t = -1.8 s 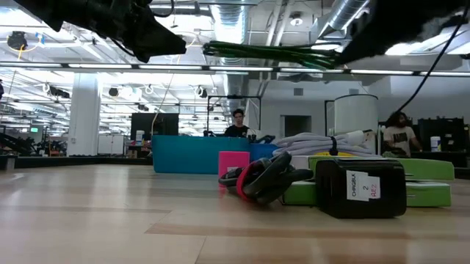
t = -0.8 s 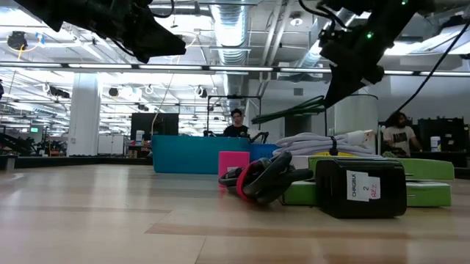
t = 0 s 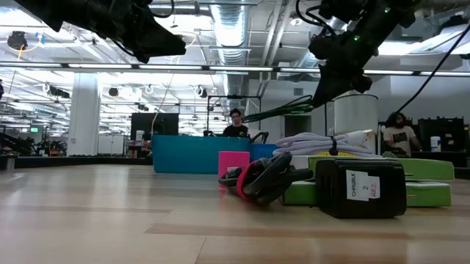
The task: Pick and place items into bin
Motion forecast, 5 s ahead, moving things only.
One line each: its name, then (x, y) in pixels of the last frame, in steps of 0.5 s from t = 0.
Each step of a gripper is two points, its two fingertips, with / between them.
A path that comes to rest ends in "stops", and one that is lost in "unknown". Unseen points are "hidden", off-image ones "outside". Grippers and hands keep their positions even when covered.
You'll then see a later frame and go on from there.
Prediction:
green coiled cable: (281, 110) (283, 111) (287, 117) (285, 115) (281, 124) (279, 133) (275, 138) (270, 141) stops
robot's right gripper: (314, 106)/(314, 106) (315, 107)/(315, 107) (322, 111)/(322, 111) (319, 109)/(319, 109) (314, 115)/(314, 115) (307, 130)/(307, 130) (305, 129)/(309, 131) (297, 111)/(299, 113) (340, 100)/(334, 103) (350, 70)/(339, 76) (347, 100)/(336, 104)

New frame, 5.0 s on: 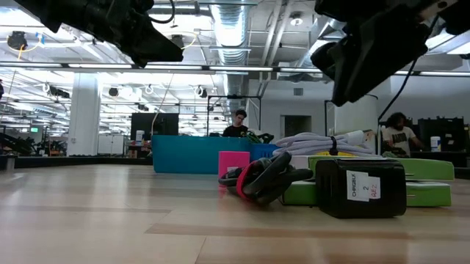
white bundled cable: (325, 145) (325, 145) (325, 145) (325, 145) (325, 145) (325, 145) (325, 145) (325, 145) (323, 145) (320, 142) (281, 99)
robot's right gripper: (347, 100)/(336, 104) (347, 106)/(329, 111) (341, 101)/(318, 107) (338, 118)/(315, 125) (334, 121)/(313, 126) (332, 135)/(313, 139) (331, 140)/(314, 143) (331, 146)/(314, 149) (324, 144)/(314, 146) (316, 140)/(315, 140) (277, 92)/(277, 92)

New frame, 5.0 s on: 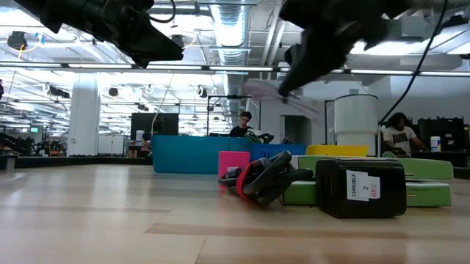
white bundled cable: (281, 99) (263, 105) (262, 127) (264, 141) stops
robot's left gripper: (184, 57)/(183, 52) (183, 58)/(183, 52) (183, 58)/(183, 52) (183, 58)/(183, 52) (184, 56)/(183, 50) (187, 17)/(181, 10) (208, 58)/(198, 56) (229, 69)/(214, 68) (249, 63)/(228, 63) (254, 94)/(226, 97) (272, 88)/(244, 94)
robot's right gripper: (277, 92)/(277, 92) (259, 103)/(259, 103) (263, 126)/(265, 127) (263, 124)/(270, 125) (319, 87)/(319, 88) (377, 64)/(372, 67) (389, 62)/(383, 65) (399, 66)/(392, 68) (400, 66)/(394, 69) stops

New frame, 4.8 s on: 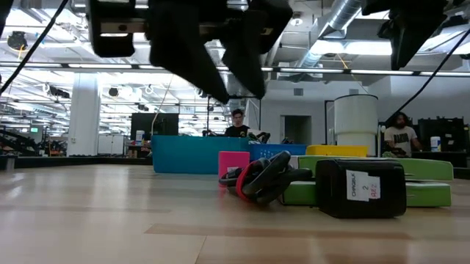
black cable with red strap: (265, 178) (265, 178) (265, 178) (265, 178) (265, 178) (265, 178) (265, 178) (258, 178) (253, 159) (254, 131) (272, 81)
robot's left gripper: (260, 97)/(230, 102) (267, 116)/(236, 122) (267, 131)/(233, 136) (270, 145)/(236, 152) (272, 151)/(238, 156) (274, 157)/(240, 162) (274, 157)/(240, 162) (271, 173)/(236, 177) (254, 174)/(246, 175) (265, 122)/(260, 122) (279, 76)/(276, 77)

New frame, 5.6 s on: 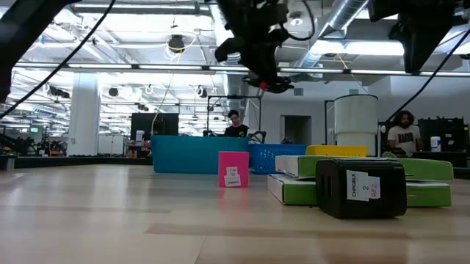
black cable with red strap: (268, 84) (270, 94) (273, 123) (276, 137) (276, 143) stops
robot's left gripper: (275, 82)/(273, 82) (277, 87)/(275, 87) (277, 122)/(275, 123) (275, 119)/(270, 123) (264, 114)/(258, 118) (234, 14)/(229, 4) outside outside outside stops
robot's right gripper: (416, 70)/(411, 72) (416, 70)/(411, 72) (415, 70)/(410, 72) (415, 70)/(410, 72) (415, 70)/(410, 72) (414, 70)/(412, 72) (365, 55)/(365, 62) (382, 91)/(389, 101) (410, 116)/(417, 131) (401, 131)/(420, 156) (397, 128)/(426, 167)

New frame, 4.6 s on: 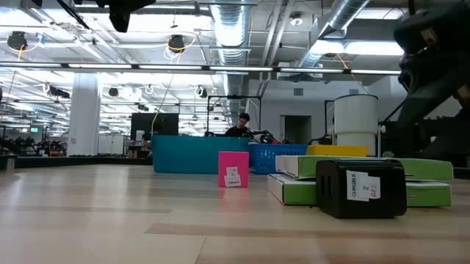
green and white box: (363, 167) (363, 167) (363, 167) (363, 167) (363, 167) (363, 167) (360, 167) (361, 162) (362, 156) (360, 146) (347, 128)
robot's right gripper: (399, 130)/(424, 161) (394, 139)/(424, 178) (389, 143)/(419, 182) (374, 151)/(403, 194) (375, 151)/(403, 195) (380, 156)/(403, 192) (386, 163)/(396, 181) (388, 165)/(395, 176) (392, 144)/(397, 155) (393, 132)/(398, 144) (369, 109)/(372, 118)

